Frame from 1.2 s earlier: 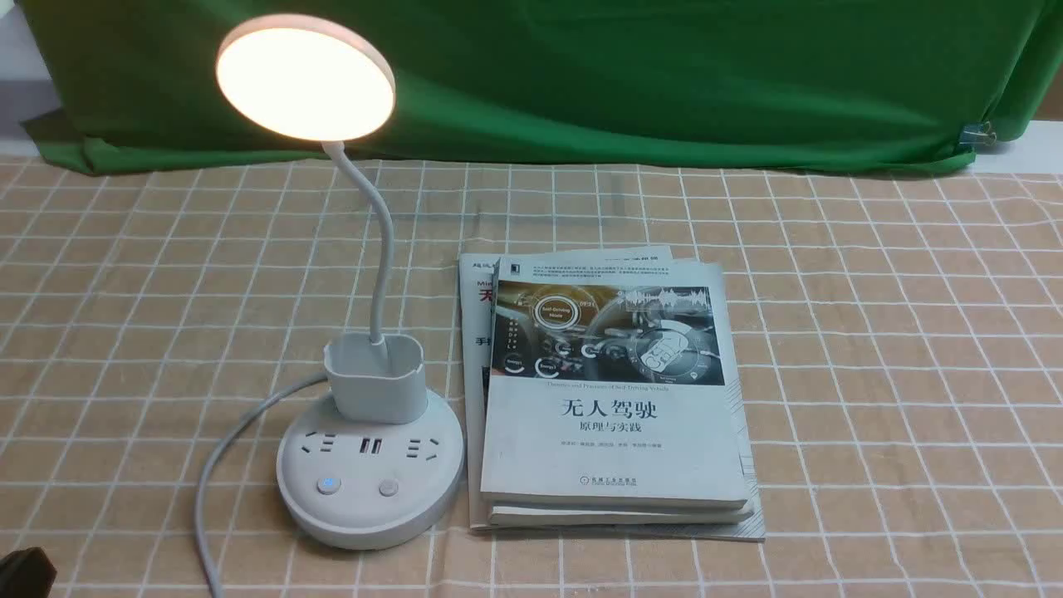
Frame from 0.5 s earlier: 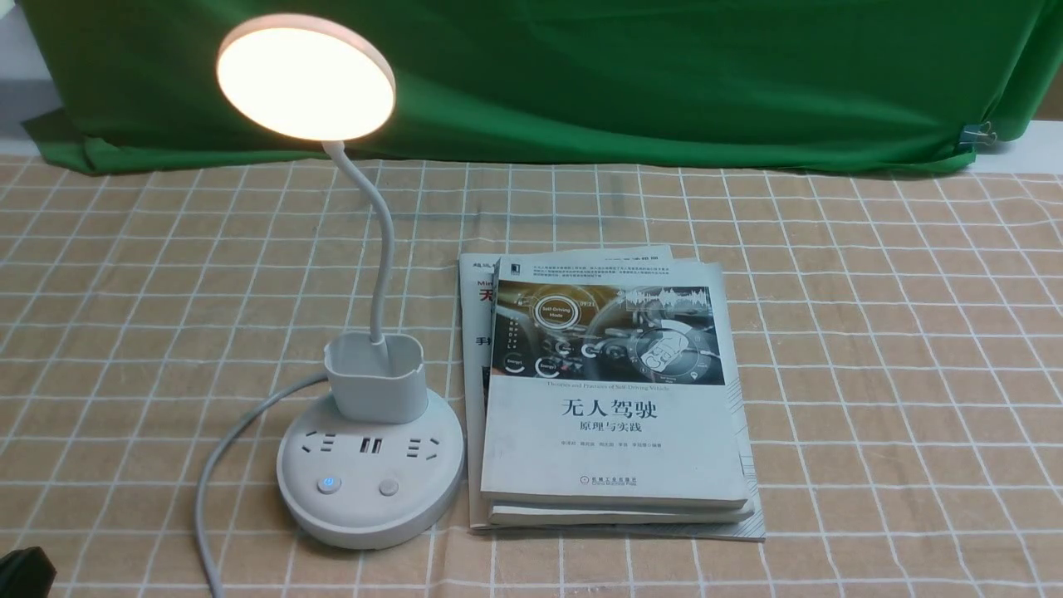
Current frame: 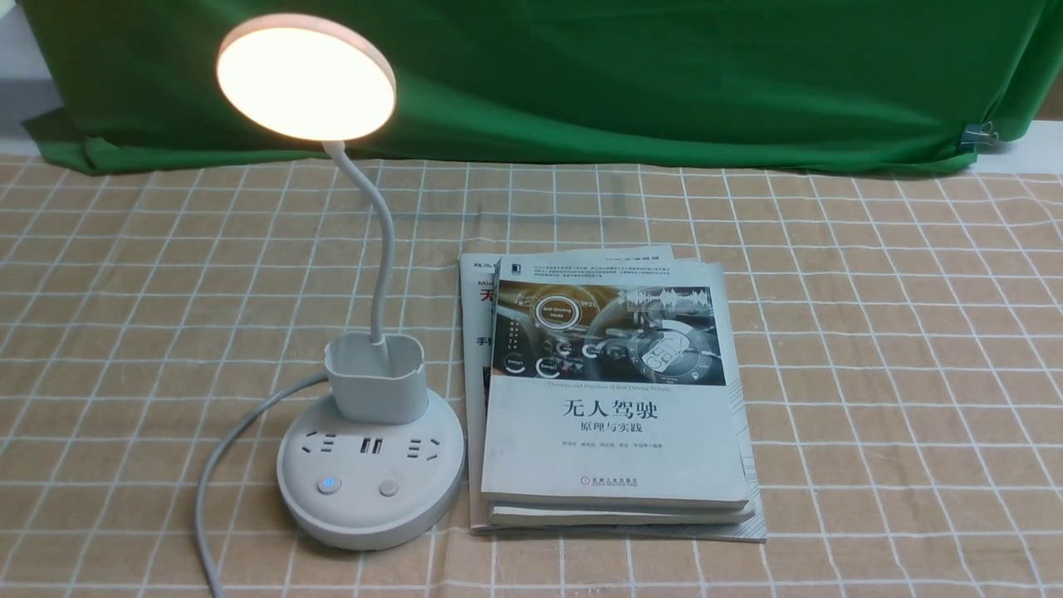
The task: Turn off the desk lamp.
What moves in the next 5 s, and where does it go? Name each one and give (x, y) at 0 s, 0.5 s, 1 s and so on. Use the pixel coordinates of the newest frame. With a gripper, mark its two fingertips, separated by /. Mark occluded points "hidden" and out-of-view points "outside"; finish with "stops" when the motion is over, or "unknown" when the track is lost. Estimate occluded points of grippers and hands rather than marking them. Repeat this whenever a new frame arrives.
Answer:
robot's left gripper: outside (84, 500)/(87, 498) (224, 522)/(224, 522) (386, 493)/(386, 493) (401, 494)/(402, 494) (398, 496)/(399, 496) (397, 493)/(398, 494) (398, 490)/(398, 490) (398, 480)/(398, 480) (397, 499)/(397, 499) (317, 475)/(317, 475)

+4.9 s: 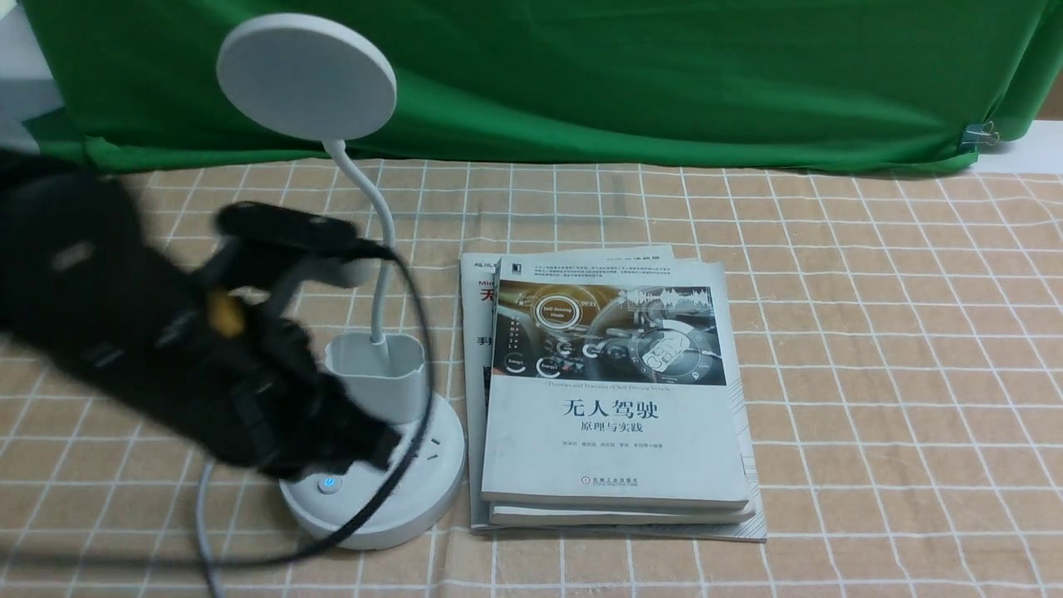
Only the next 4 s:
robot's left gripper: (347, 462)/(347, 462) (214, 512)/(214, 512) (197, 572)/(198, 573) (169, 530)/(170, 531) outside (21, 580)/(22, 580) stops

